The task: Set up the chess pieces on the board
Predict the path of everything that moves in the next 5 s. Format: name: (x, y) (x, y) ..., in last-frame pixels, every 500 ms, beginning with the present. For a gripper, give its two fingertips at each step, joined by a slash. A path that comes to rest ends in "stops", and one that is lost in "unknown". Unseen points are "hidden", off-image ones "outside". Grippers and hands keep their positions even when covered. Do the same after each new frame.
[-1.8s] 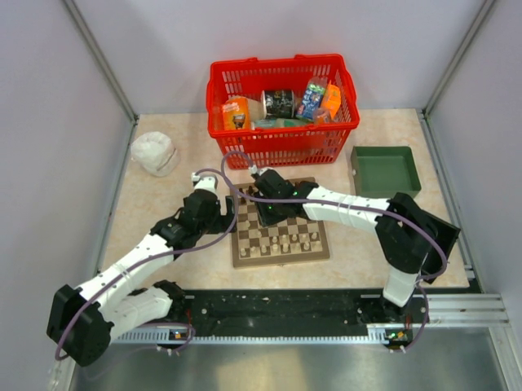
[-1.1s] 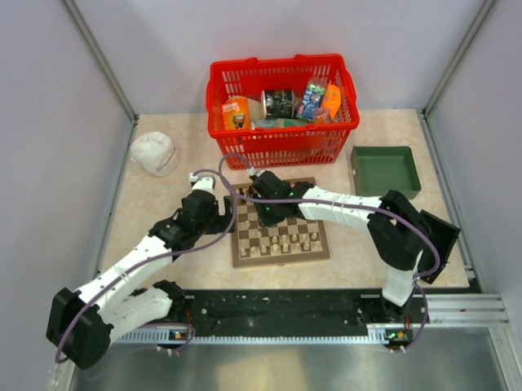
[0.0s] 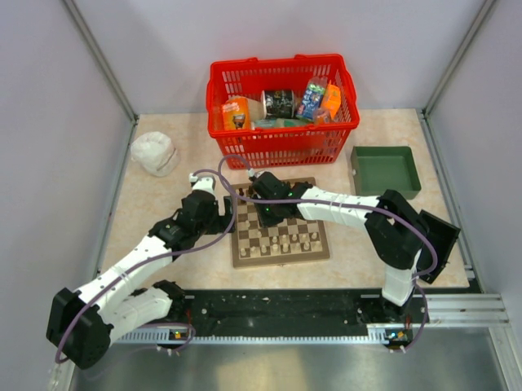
robot's right gripper: (261, 224)/(264, 223) (263, 224)/(266, 223) (263, 232)/(266, 231) (262, 238)/(265, 236) (262, 239)/(266, 238) (262, 241)/(265, 239) (262, 242)/(266, 240) (263, 241)/(266, 240) (263, 239)/(266, 237) stops

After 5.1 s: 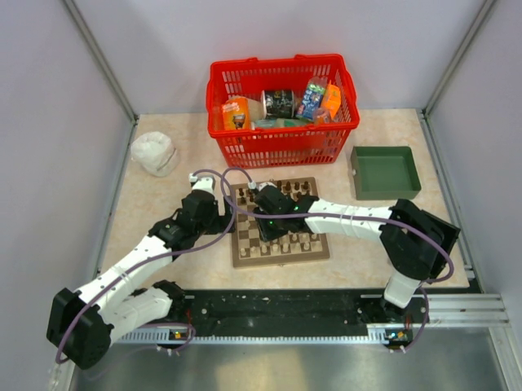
robot's left gripper: (206, 221)/(234, 220) (203, 220)/(231, 218) (196, 221)/(223, 217) (194, 221)/(221, 216) (194, 221)/(221, 216) (194, 222)/(221, 217) (195, 222)/(221, 217) (195, 222)/(222, 217) (195, 222)/(222, 217) (195, 222)/(221, 217) (189, 222)/(216, 215)
robot's right gripper: (261, 238)/(267, 235) (256, 232)/(263, 229) (254, 232)/(261, 229) (254, 233)/(260, 231) (255, 233)/(259, 231) (254, 236)/(257, 234) (253, 238)/(256, 236) (252, 240)/(255, 238) (252, 240)/(257, 237) (248, 229)/(255, 225) (244, 221)/(251, 218)

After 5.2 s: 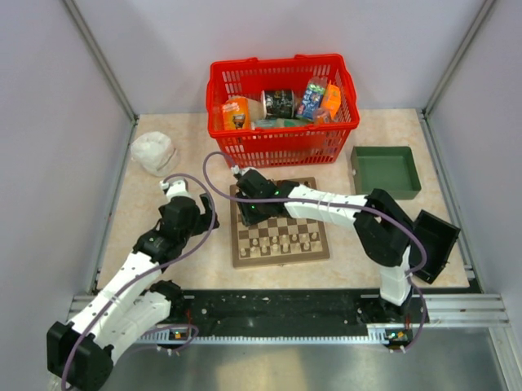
robot's right gripper: (244, 222)/(251, 219) (245, 223)/(251, 220) (245, 223)/(249, 221) (244, 224)/(247, 223) (242, 235)/(245, 233) (243, 239)/(246, 238) (242, 243)/(245, 242) (242, 242)/(245, 240) (241, 242)/(246, 239) (241, 231)/(247, 227) (270, 211)/(278, 209)

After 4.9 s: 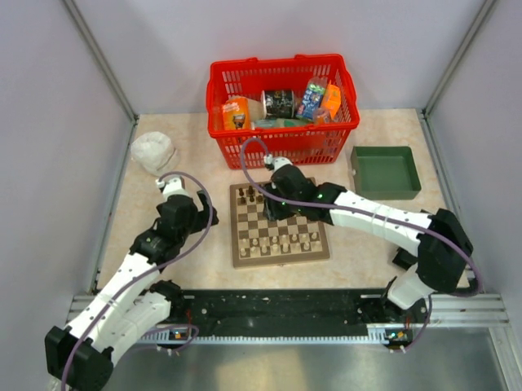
robot's left gripper: (188, 219)/(214, 210) (189, 211)/(215, 200) (193, 192)/(219, 181) (206, 194)/(231, 185) (213, 193)/(236, 187) (217, 198)/(240, 192) (217, 203)/(240, 198) (216, 218)/(232, 213) (220, 218)/(233, 213) (223, 217)/(236, 212) (215, 212)/(228, 208)
robot's right gripper: (264, 213)/(272, 210) (291, 197)/(301, 196) (294, 193)/(311, 193) (299, 184)/(316, 186) (300, 186)/(314, 187) (302, 218)/(314, 219) (318, 211)/(330, 213) (324, 205)/(333, 207) (323, 213)/(332, 214) (319, 208)/(327, 210) (325, 197)/(335, 199)

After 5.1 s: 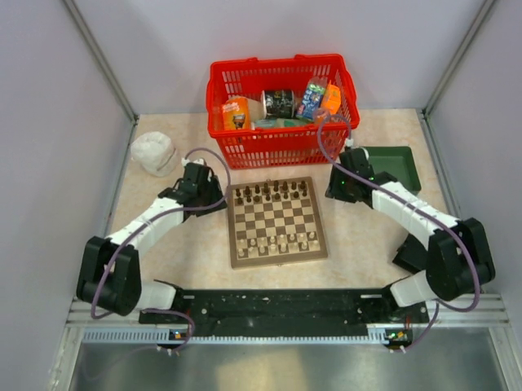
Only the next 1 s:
robot's left gripper: (212, 210)/(226, 205) (169, 199)/(192, 184) (164, 202)/(187, 185)
robot's right gripper: (327, 193)/(338, 196) (350, 173)/(378, 183) (369, 171)/(396, 185)

